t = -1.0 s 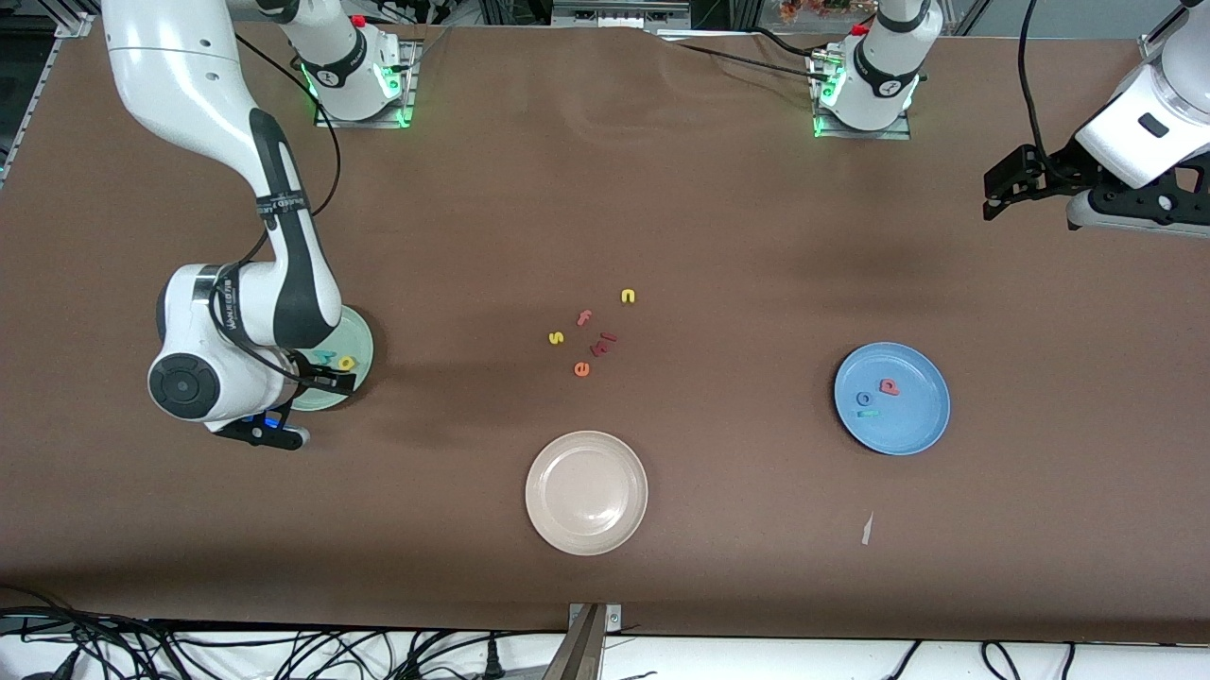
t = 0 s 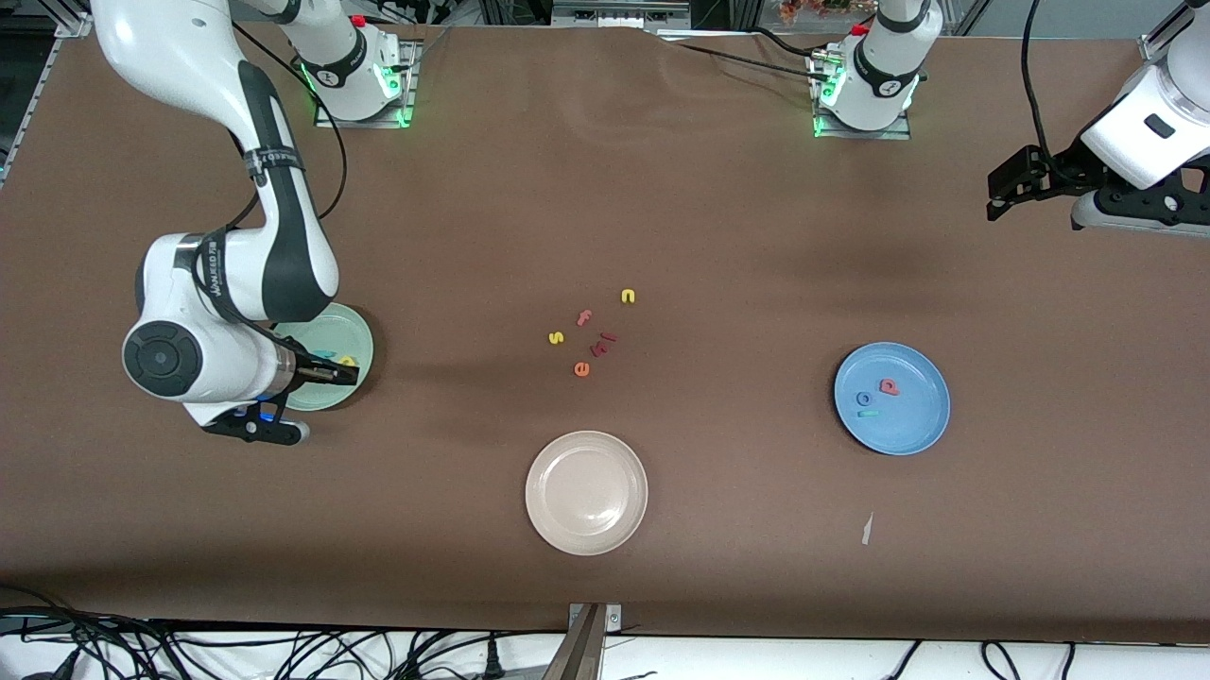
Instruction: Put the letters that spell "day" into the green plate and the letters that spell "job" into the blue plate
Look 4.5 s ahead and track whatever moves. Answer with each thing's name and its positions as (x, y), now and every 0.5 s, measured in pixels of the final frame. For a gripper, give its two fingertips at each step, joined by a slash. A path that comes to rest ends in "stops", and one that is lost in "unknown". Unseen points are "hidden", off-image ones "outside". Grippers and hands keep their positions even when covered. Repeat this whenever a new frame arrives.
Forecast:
robot's right gripper: (289, 364)/(346, 373) (225, 336)/(285, 340) (141, 287)/(209, 283) (105, 244)/(178, 240) (88, 220)/(163, 216) (89, 221)/(164, 215) (81, 221)/(158, 215) (76, 234)/(154, 229) (76, 238)/(153, 232) (83, 243)/(160, 237)

